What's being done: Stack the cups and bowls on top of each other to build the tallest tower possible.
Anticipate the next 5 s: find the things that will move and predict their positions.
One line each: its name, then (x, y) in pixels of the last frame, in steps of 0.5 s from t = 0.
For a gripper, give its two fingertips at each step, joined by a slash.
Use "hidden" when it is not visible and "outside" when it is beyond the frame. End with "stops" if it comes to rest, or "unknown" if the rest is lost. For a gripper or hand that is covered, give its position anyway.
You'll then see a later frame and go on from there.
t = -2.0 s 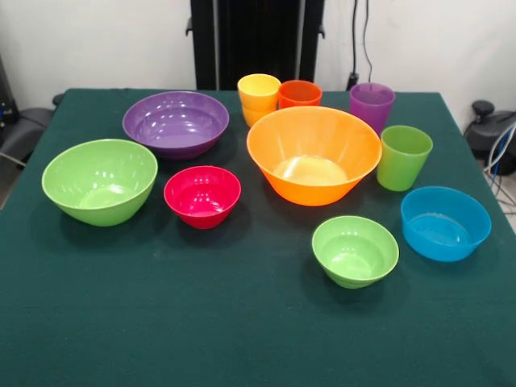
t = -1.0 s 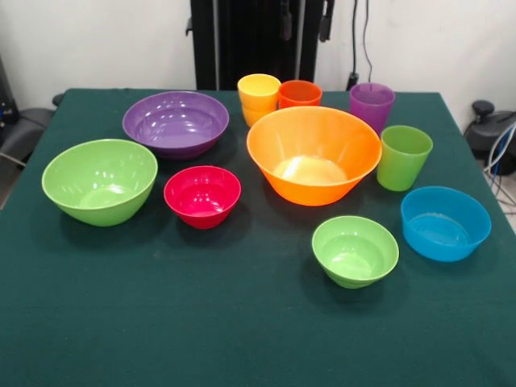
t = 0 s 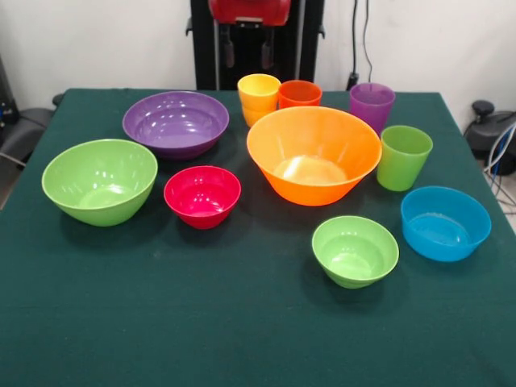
gripper: (262, 66)/(234, 65) (239, 81)/(211, 81) (229, 93)/(202, 95) (236, 95)/(208, 99) (244, 95)/(216, 99) (254, 97)/(227, 102) (260, 100)/(233, 106) (260, 100)/(233, 106) (261, 100)/(234, 106) (264, 100)/(237, 106) (272, 100)/(245, 106)

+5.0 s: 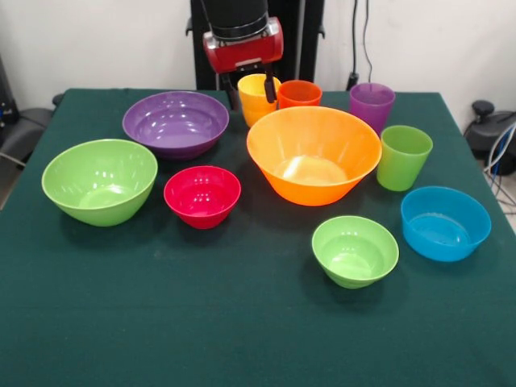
gripper: (273, 100)/(246, 106) (292, 100)/(266, 107) (295, 100)/(269, 107) (304, 100)/(279, 108) (314, 91)/(289, 99) (305, 85)/(280, 92) (300, 80)/(276, 85) (292, 79)/(267, 80) (284, 86)/(260, 85) stops

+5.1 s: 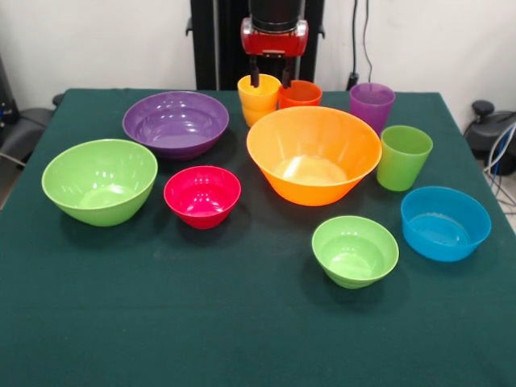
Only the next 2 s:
gripper: (285, 85)/(262, 84) (289, 81)/(265, 80) (291, 80)/(268, 79) (297, 88)/(274, 87) (300, 90)/(277, 90)

